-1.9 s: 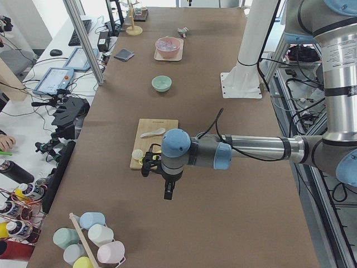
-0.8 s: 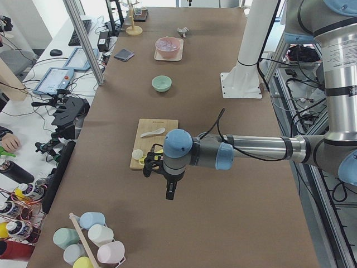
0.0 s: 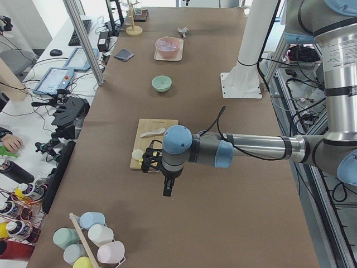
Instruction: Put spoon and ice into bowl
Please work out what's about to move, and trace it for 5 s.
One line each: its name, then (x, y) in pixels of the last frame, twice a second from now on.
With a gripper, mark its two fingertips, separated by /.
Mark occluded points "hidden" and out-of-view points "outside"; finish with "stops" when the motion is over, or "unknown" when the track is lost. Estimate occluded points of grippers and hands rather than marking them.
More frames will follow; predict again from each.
white spoon: (153, 133) (153, 133) (153, 133) (153, 133) (153, 133) (153, 133) (153, 133) (153, 133) (153, 133) (153, 130) (152, 122)
robot's left gripper: (167, 192)/(171, 172) (153, 185)/(161, 166) (143, 182)/(154, 165) (143, 169)/(150, 150) (141, 152)/(144, 135) (142, 143)/(144, 129) (146, 138)/(147, 129) (148, 136)/(148, 130) (148, 137)/(149, 131) (149, 137)/(149, 132) (148, 130)/(148, 128)
robot's right gripper: (187, 6)/(185, 1) (183, 4)/outside (175, 3)/outside (169, 16)/(168, 12) (167, 31)/(167, 26) (167, 40)/(168, 34) stops

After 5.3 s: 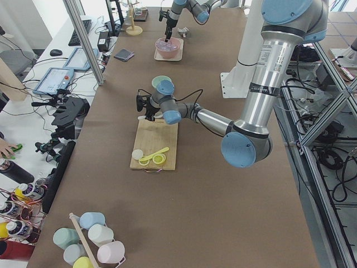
white spoon: (151, 116) (154, 96) (160, 85) (161, 84) (160, 84) (159, 85) (158, 86) hidden hidden hidden (158, 86)
robot's left gripper: (146, 118)/(146, 116) (151, 98)/(150, 96) (158, 86)/(157, 84) (158, 85)/(157, 83) (159, 84)/(158, 82) (164, 82)/(162, 74) (165, 88)/(165, 78) (154, 104)/(158, 94) (151, 108)/(156, 98) (145, 110)/(151, 100) (143, 109)/(150, 99)
robot's right gripper: (166, 42)/(166, 35) (164, 44)/(163, 37) (164, 44)/(163, 38) (164, 44)/(163, 38) (164, 44)/(164, 38) (165, 44)/(165, 38) (165, 44)/(166, 38) (168, 46)/(171, 41) (172, 48)/(176, 43) (173, 50)/(177, 45) (173, 51)/(177, 48)

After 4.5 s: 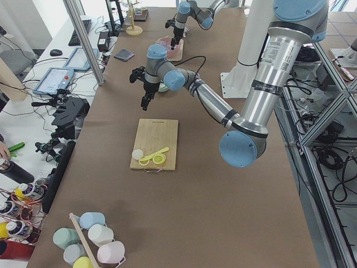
clear ice cube: (172, 48) (172, 49) (173, 49) (173, 49) (174, 49) (174, 50) (170, 50) (168, 57) (165, 64) (163, 71) (162, 79)
robot's left gripper: (145, 110)/(151, 100) (143, 109)/(150, 99) (143, 107)/(150, 97) (143, 107)/(150, 97) (142, 107)/(150, 97) (143, 107)/(150, 97) (142, 106)/(150, 96) (132, 120)/(142, 108) (140, 159)/(147, 143) (143, 179)/(150, 161) (146, 182)/(153, 164)
robot's right gripper: (173, 50)/(177, 45) (173, 51)/(177, 48) (173, 52)/(176, 49) (174, 54)/(177, 51) (175, 55)/(177, 53) (175, 54)/(176, 52) (170, 51)/(171, 49) (165, 51)/(166, 49) (164, 61)/(164, 59) (163, 73)/(163, 70) (162, 82)/(162, 80)

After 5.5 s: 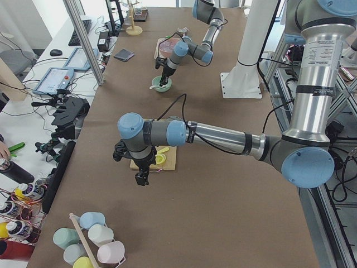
robot's left gripper: (147, 183)/(154, 165) (147, 183)/(154, 164) (147, 182)/(154, 164) (153, 188)/(159, 169) (156, 186)/(162, 167) (165, 189)/(171, 170) (167, 190)/(172, 171) (166, 189)/(172, 170) (165, 187)/(171, 168) (164, 183)/(170, 165) (164, 184)/(170, 165)
robot's right gripper: (160, 86)/(160, 83) (158, 85)/(158, 82) (153, 81)/(154, 73) (148, 64)/(150, 57) (151, 38)/(152, 31) (161, 20)/(160, 13) (175, 9)/(173, 3) (188, 7)/(187, 0) (189, 4)/outside (190, 5)/(189, 1) (191, 6)/(189, 2)

